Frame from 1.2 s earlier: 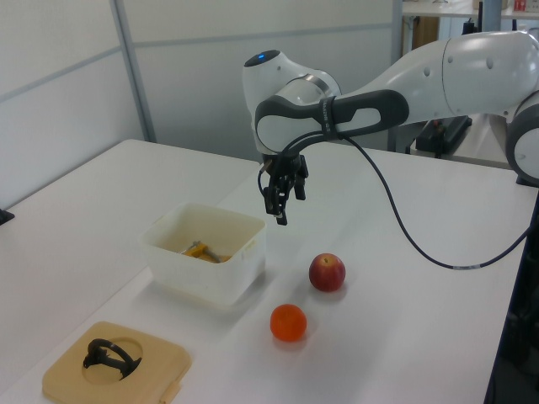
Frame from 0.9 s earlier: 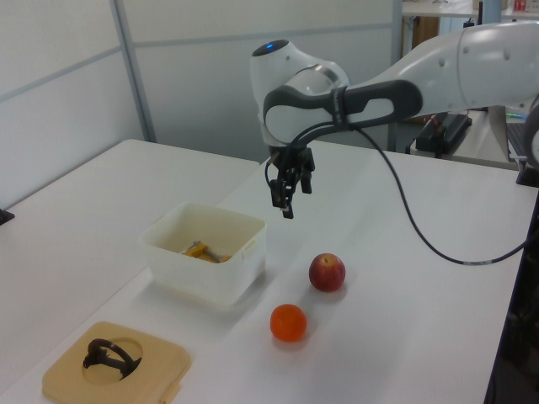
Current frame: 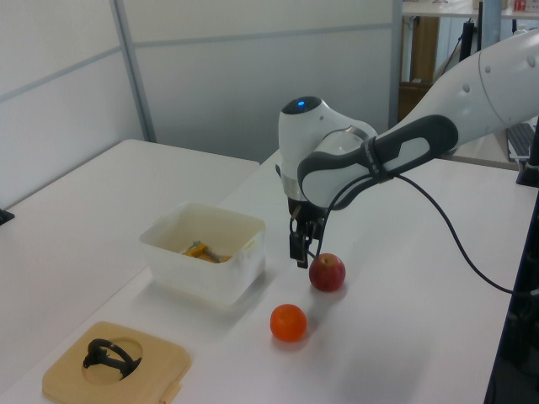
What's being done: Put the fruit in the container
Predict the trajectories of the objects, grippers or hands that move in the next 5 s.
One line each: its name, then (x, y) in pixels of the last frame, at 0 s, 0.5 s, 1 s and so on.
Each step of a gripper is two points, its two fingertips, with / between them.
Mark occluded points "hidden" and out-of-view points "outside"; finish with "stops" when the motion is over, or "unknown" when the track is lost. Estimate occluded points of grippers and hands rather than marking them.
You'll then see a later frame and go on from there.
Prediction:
red apple: (327, 273) (327, 273) (327, 273) (303, 248) (257, 208) (237, 222) (232, 257) stops
orange: (288, 322) (288, 322) (288, 322) (288, 322) (288, 322) (288, 322) (288, 322) (288, 322) (288, 322) (287, 323) (275, 312)
gripper: (317, 239)/(303, 265) (325, 247)/(315, 276) (330, 258)/(323, 287) (309, 237)/(298, 261) (267, 199)/(249, 217) (249, 209)/(225, 225) (270, 214)/(249, 234) (291, 258)/(278, 285) (299, 290)/(293, 323) (300, 305)/(296, 338) (294, 308)/(291, 335)

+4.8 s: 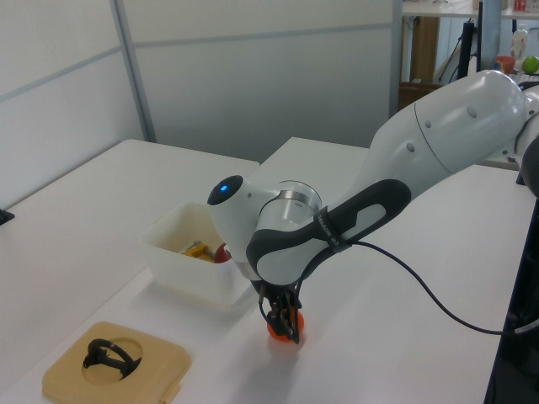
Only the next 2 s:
orange: (286, 323) (257, 292) (245, 229) (231, 226) hidden
gripper: (297, 309)/(294, 336) (271, 281)/(265, 306) (262, 221)/(248, 240) (249, 214)/(229, 234) (268, 205)/(247, 226)

